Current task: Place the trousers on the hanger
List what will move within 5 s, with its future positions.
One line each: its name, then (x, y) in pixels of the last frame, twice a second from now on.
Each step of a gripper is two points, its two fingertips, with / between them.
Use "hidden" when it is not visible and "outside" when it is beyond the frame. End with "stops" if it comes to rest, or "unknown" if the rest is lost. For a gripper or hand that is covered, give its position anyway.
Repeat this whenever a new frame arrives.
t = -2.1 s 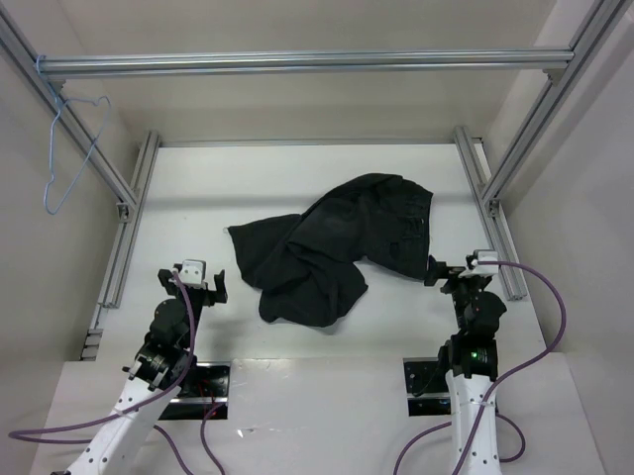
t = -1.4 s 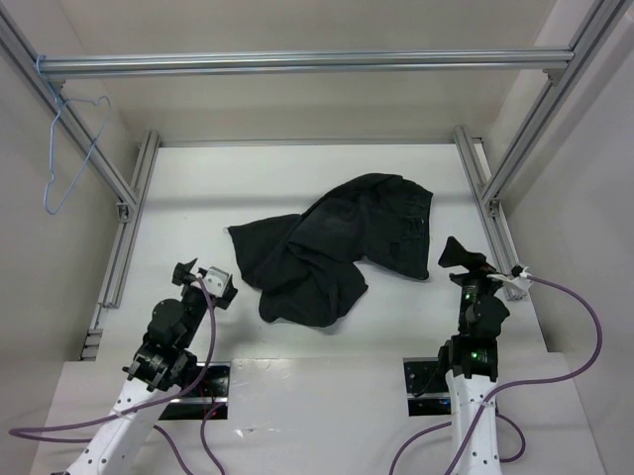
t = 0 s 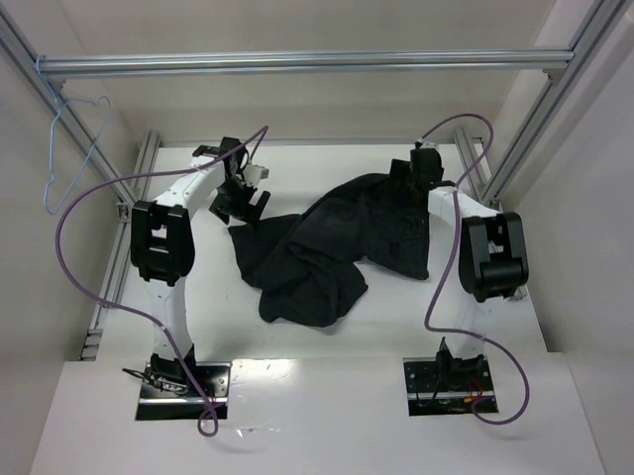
black trousers: (335, 245) (337, 244) (338, 244) (347, 237) (356, 229) (355, 228) stops
robot's left gripper: (230, 224)/(255, 233) (224, 236)/(250, 245) (239, 241)/(239, 241) (169, 222)/(169, 222) (162, 202)/(162, 202) (150, 200)/(150, 200) (171, 182)/(174, 183) (166, 167)/(197, 173) (158, 191)/(182, 196) (177, 195)/(199, 194) (192, 187)/(196, 187)
robot's right gripper: (392, 190)/(420, 195) (403, 193)/(430, 204) (418, 205)/(422, 207) (444, 195)/(445, 195) (469, 199)/(470, 200) (468, 196)/(469, 197) (455, 196)/(457, 196) (440, 182)/(468, 194) (431, 186)/(456, 196) (411, 193)/(432, 202) (415, 191)/(430, 199)

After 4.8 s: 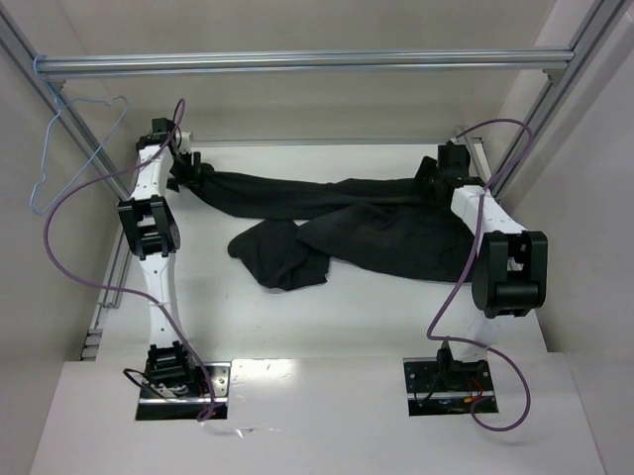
black trousers: (353, 225) (353, 225) (341, 227) (337, 228) (337, 228) (334, 224) (325, 219) (323, 220) stops
robot's left gripper: (180, 191)/(201, 190) (194, 188)/(194, 188) (165, 222)/(165, 222) (135, 193)/(162, 203) (155, 190)/(178, 205) (160, 178)/(163, 181) (152, 151)/(156, 154) (171, 152)/(195, 170) (233, 207)/(252, 229) (241, 245)/(258, 264) (248, 258)/(248, 258)
robot's right gripper: (411, 191)/(431, 199) (416, 193)/(428, 199) (416, 202)/(425, 206) (416, 202)/(427, 206) (417, 188)/(424, 191) (417, 192)/(417, 192) (427, 181)/(427, 181) (417, 184)/(444, 195) (435, 215)/(460, 233) (439, 240)/(462, 261) (442, 252)/(442, 252)

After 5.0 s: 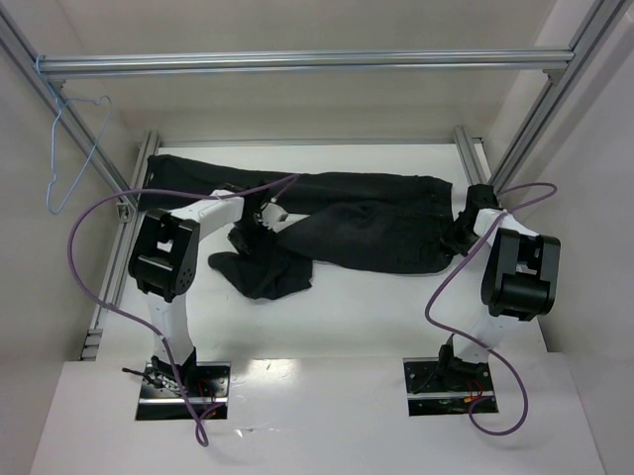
robot's left gripper: (244, 256)/(244, 256) (152, 196)/(152, 196) (141, 234)/(162, 242) (111, 245)/(145, 257) (121, 264)/(153, 276) (114, 270)/(146, 283) (116, 260)/(148, 272) (139, 224)/(170, 238) (164, 173)/(193, 183) (163, 148)/(192, 154) (173, 161)/(200, 166)
robot's right gripper: (442, 252)/(442, 252) (465, 247)/(465, 247) (460, 242)/(473, 254) (462, 228)/(485, 251) (451, 250)/(470, 275) (457, 263)/(457, 263) (472, 246)/(489, 273) (437, 204)/(465, 223) (425, 192)/(451, 206) (428, 173)/(454, 185) (432, 182)/(456, 195)

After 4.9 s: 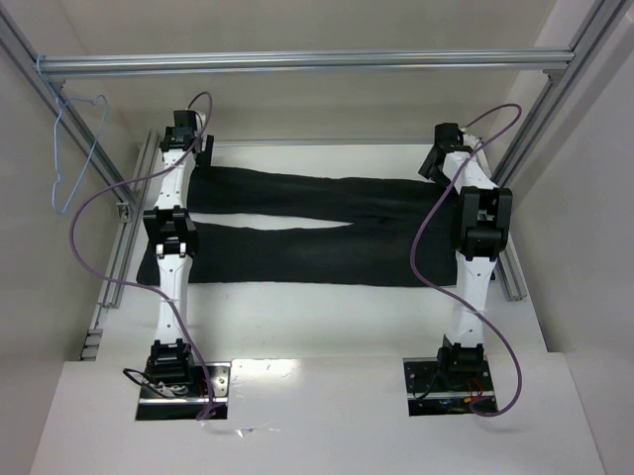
black trousers: (318, 229) (318, 230) (319, 232) (318, 232) (318, 255) (315, 264) (310, 266) (307, 267) stops
robot's left gripper: (173, 160)/(200, 165) (187, 168)/(188, 169) (185, 169)/(185, 169) (165, 146)/(165, 146) (161, 207)/(161, 207) (151, 230)/(151, 230) (148, 248)/(148, 248) (147, 253)/(147, 253) (147, 254)/(147, 254) (143, 256)/(143, 256) (146, 268)/(146, 268)
robot's right gripper: (431, 179)/(456, 192) (435, 187)/(453, 196) (441, 196)/(441, 196) (457, 192)/(457, 192) (463, 218)/(463, 218) (457, 231)/(457, 231) (444, 235)/(460, 264) (466, 221)/(490, 249) (454, 243)/(481, 264) (434, 260)/(434, 260) (421, 273)/(421, 273)

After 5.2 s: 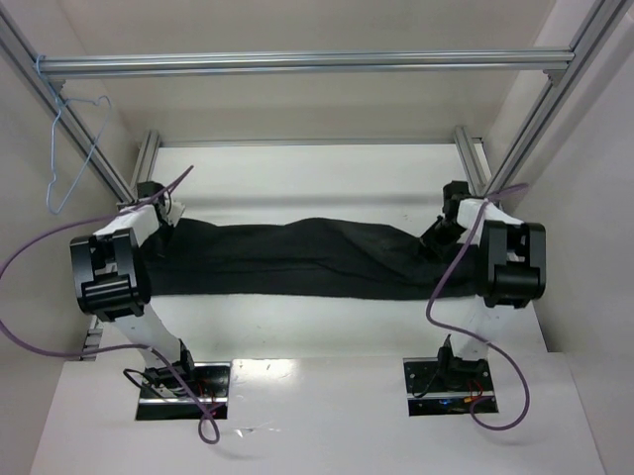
black trousers: (303, 260) (299, 231) (299, 232) (299, 232) (298, 233) (293, 243) (291, 252) (291, 252) (291, 252) (294, 246) (301, 223)
robot's left gripper: (149, 258)/(149, 258) (155, 193)/(155, 193) (153, 231)/(153, 231) (153, 238)/(153, 238) (143, 245)/(143, 245) (140, 267)/(140, 267) (130, 287)/(152, 294) (130, 303)/(161, 314) (135, 312)/(163, 326) (144, 312)/(145, 313) (145, 235)/(154, 239)
robot's right gripper: (419, 258)/(419, 258) (417, 182)/(421, 186) (444, 180)/(467, 204) (436, 212)/(456, 236) (450, 224)/(450, 224) (460, 227)/(460, 227) (455, 221)/(472, 246) (453, 230)/(470, 255) (449, 227)/(465, 252) (449, 224)/(461, 247) (450, 230)/(456, 244)

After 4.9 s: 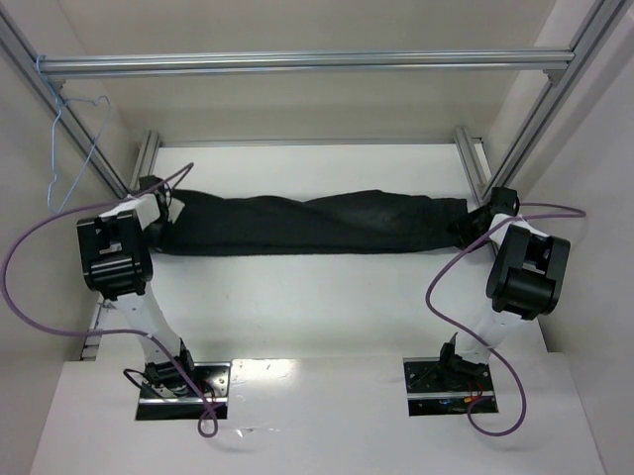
robot's left gripper: (145, 254)/(147, 255) (142, 229)/(165, 238) (142, 225)/(167, 234) (156, 235)/(156, 235) (146, 221)/(146, 221) (138, 221)/(167, 230) (154, 230)/(157, 232) (142, 224)/(166, 228) (153, 224)/(176, 215) (141, 231)/(160, 217) (147, 243)/(166, 230)

